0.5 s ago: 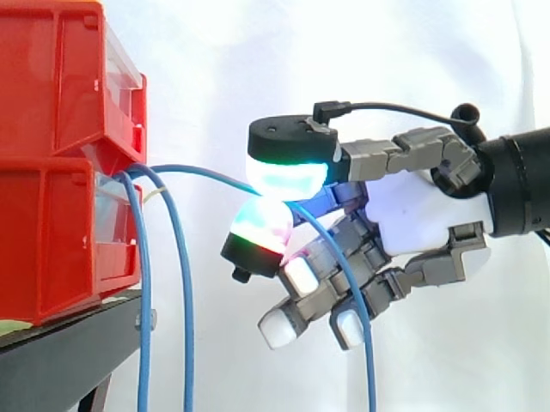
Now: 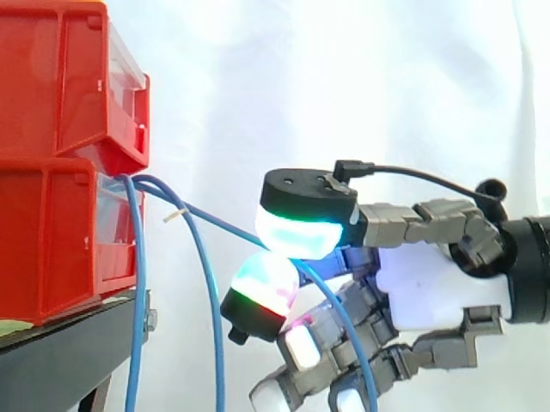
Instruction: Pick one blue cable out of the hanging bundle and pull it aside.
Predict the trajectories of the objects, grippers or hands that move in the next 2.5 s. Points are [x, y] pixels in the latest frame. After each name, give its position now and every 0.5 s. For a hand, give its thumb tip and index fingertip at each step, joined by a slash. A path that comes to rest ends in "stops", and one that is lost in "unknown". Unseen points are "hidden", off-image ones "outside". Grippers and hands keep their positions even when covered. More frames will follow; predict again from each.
blue cable: [287, 257] [291, 222] [290, 232] [290, 237] stops
five-fingered robot hand: [287, 245]/[272, 263] [292, 207]/[272, 219] [295, 220]/[274, 231] [296, 227]/[276, 239] stops

